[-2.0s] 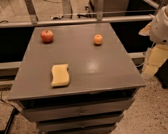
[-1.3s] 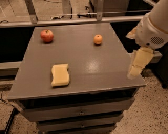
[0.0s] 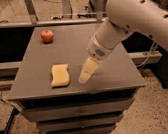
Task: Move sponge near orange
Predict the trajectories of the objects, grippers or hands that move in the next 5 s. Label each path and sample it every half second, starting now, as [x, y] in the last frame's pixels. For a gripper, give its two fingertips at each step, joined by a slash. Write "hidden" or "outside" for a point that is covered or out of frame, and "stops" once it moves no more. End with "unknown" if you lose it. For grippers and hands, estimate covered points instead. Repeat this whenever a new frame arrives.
yellow sponge: [60, 75] [60, 75] [60, 75] [60, 75] [60, 75] [60, 75] [61, 75] [64, 72] [70, 68] [75, 67] [75, 67]
robot gripper: [82, 82]/[89, 51] [68, 82]/[79, 53] [53, 82]/[70, 56] [43, 81]/[66, 58] [40, 81]/[72, 61] [43, 80]/[75, 65] [51, 79]/[71, 70] [55, 76]/[72, 66] [62, 72]/[76, 62] [68, 71]/[80, 61] [68, 71]/[80, 61]

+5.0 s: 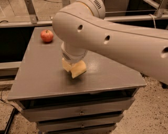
yellow sponge: [75, 67] [89, 59] [102, 52] [112, 46] [116, 44] [116, 44] [116, 44] [115, 45] [112, 46] stops
robot gripper: [68, 71]/[80, 61] [82, 63]/[91, 54] [95, 56]/[103, 47] [106, 50]/[112, 42] [110, 48]/[114, 40] [111, 48]/[115, 40] [111, 48]/[115, 41] [109, 49]/[113, 41] [106, 50]/[110, 40] [105, 52]/[110, 36] [109, 49]/[113, 32]

